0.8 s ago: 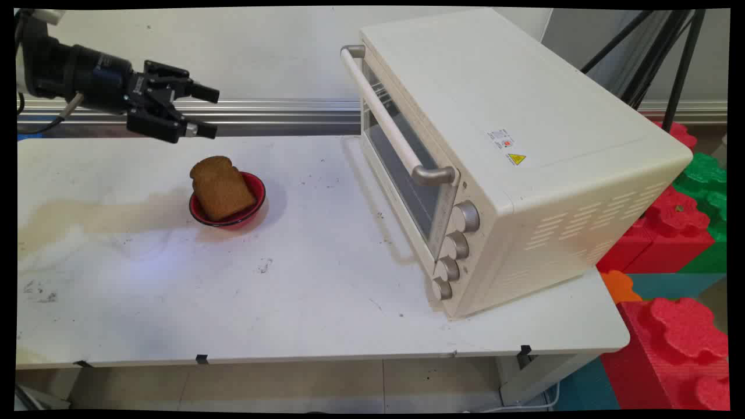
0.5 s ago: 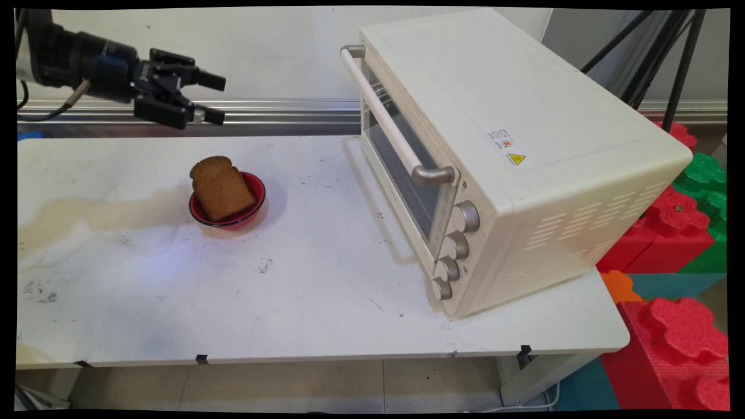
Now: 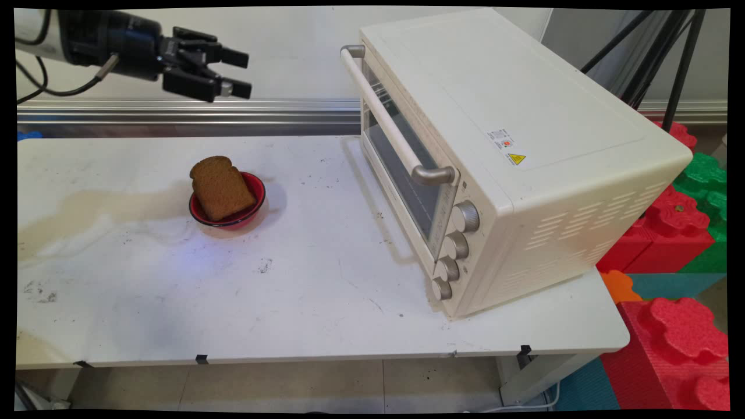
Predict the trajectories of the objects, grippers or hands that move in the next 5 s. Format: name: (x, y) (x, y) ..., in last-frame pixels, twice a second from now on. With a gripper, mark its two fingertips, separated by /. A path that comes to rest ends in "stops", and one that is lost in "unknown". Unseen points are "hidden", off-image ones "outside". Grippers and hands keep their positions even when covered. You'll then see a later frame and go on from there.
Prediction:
toaster oven glass door with handle: (402, 152) (402, 152) (402, 152) (402, 152) (402, 152) (402, 152) (402, 152) (399, 153) (389, 158) (378, 162) (367, 170)
black robot gripper: (248, 61)/(250, 91) (281, 49)/(287, 77) (318, 48)/(327, 73) (344, 56)/(357, 84) (362, 69)/(373, 90) (368, 83)/(381, 89) (375, 99)/(391, 94) (374, 106)/(390, 100) (361, 116)/(376, 110) (345, 128)/(360, 122) (327, 146)/(341, 141)

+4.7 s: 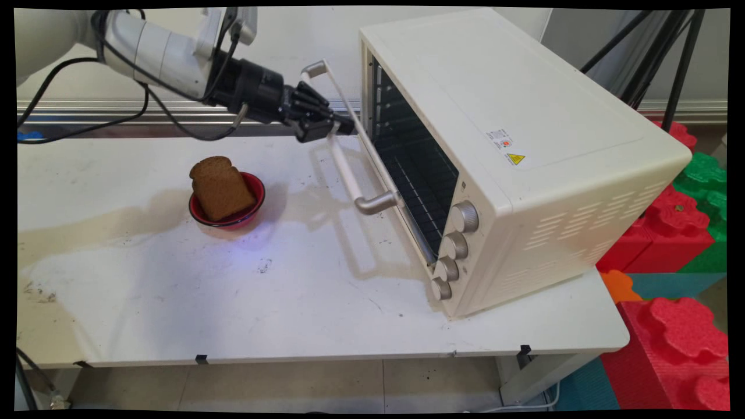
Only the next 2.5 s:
toaster oven glass door with handle: (375, 164) (363, 174) (352, 183) (341, 193) (335, 203) (334, 206)
black robot gripper: (340, 132)/(354, 126) (320, 153)/(334, 148) (301, 175)/(314, 171) (283, 194)/(296, 191) (272, 208)/(283, 205) (268, 213)/(281, 211)

